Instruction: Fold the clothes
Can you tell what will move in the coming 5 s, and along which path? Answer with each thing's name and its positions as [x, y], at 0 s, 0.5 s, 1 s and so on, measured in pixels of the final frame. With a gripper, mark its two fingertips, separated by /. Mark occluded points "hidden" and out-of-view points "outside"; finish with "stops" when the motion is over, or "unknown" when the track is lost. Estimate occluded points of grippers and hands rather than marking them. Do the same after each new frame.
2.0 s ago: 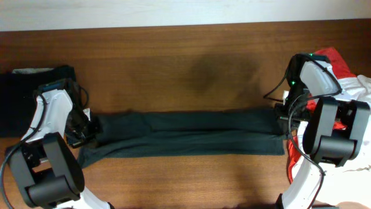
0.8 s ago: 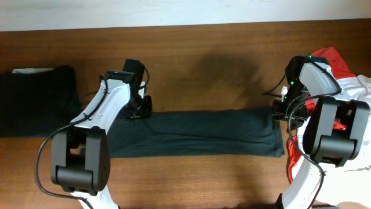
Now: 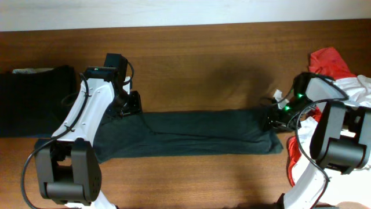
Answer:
dark green shirt: [184, 134] [193, 133] [185, 134] [177, 135] [175, 136] [174, 138] [173, 139] [173, 139] [169, 138] [160, 136] [151, 134]
robot's left gripper: [124, 117]/[140, 114] [117, 122]/[133, 119] [112, 123]/[130, 119] [111, 125]/[130, 121] [110, 127]/[130, 123] [110, 127]/[130, 123] [110, 127]/[130, 123] [109, 127]/[131, 123] [94, 128]/[119, 125] [103, 140]/[118, 139] [90, 124]/[91, 124]
robot's right gripper: [264, 130]/[271, 132] [287, 126]/[287, 126] [224, 126]/[227, 126] [214, 130]/[229, 127] [203, 128]/[219, 125] [213, 137]/[214, 137] [197, 145]/[210, 141] [197, 149]/[211, 143] [254, 119]/[284, 124] [256, 118]/[286, 123] [259, 118]/[290, 122]

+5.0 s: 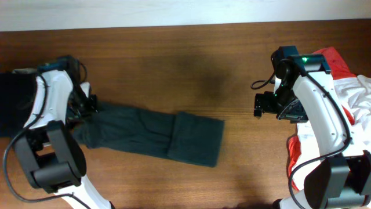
dark green shirt: [151, 134] [166, 137] [175, 138] [179, 137] stops
robot's left gripper: [90, 124]/[91, 124] [134, 118]/[134, 118] [180, 122]/[181, 122] [192, 128]/[193, 128] [188, 121]/[205, 123] [142, 99]/[160, 97] [145, 117]/[162, 114] [144, 121]/[162, 118] [142, 121]/[160, 119] [138, 130]/[157, 128] [142, 85]/[162, 85]
robot's right gripper: [259, 118]/[290, 122] [264, 116]/[295, 121] [264, 116]/[295, 121] [264, 116]/[295, 121] [262, 117]/[292, 121] [199, 138]/[219, 128] [186, 157]/[191, 152] [217, 166]/[222, 164] [193, 150]/[199, 147] [231, 153]/[239, 152] [204, 142]/[213, 141]

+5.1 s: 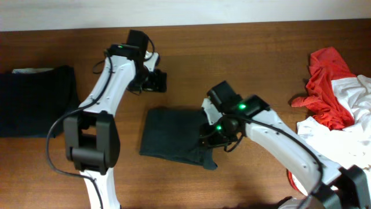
dark green shirt: [178, 137] [179, 139] [194, 133] [194, 133] [165, 111] [136, 88] [71, 91] [41, 98] stops
robot's left gripper: [146, 89]/[167, 90] [139, 123]/[158, 125] [146, 125]/[163, 122] [165, 99]/[183, 103] [194, 119]/[195, 119] [133, 74]/[133, 74] [51, 72]/[52, 72] [15, 93]/[22, 90] [34, 48]/[65, 40] [108, 94]/[138, 94] [92, 107]/[128, 112]
robot's right gripper: [199, 147]/[207, 145] [195, 159]/[203, 157] [219, 136]/[231, 133] [237, 115]/[255, 112] [239, 119]/[256, 116] [243, 119]/[261, 115] [247, 119]/[265, 115] [248, 122]/[266, 118] [228, 113]/[257, 108] [259, 131]/[288, 137] [275, 136]/[309, 138]

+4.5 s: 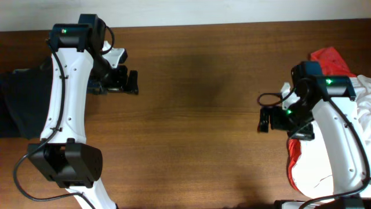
robot's left gripper: [108, 94]/[138, 94] [92, 107]/[128, 112] [94, 161]/[129, 167] [94, 162]/[129, 167] [94, 162]/[129, 167] [94, 162]/[129, 167] [94, 162]/[129, 167] [96, 156]/[130, 161] [99, 126]/[132, 130] [104, 131]/[136, 135] [104, 131]/[136, 135]
robot's right gripper: [259, 131]/[288, 137] [275, 136]/[309, 138] [276, 145]/[311, 146] [270, 145]/[305, 140] [255, 128]/[286, 120] [253, 131]/[283, 122] stops

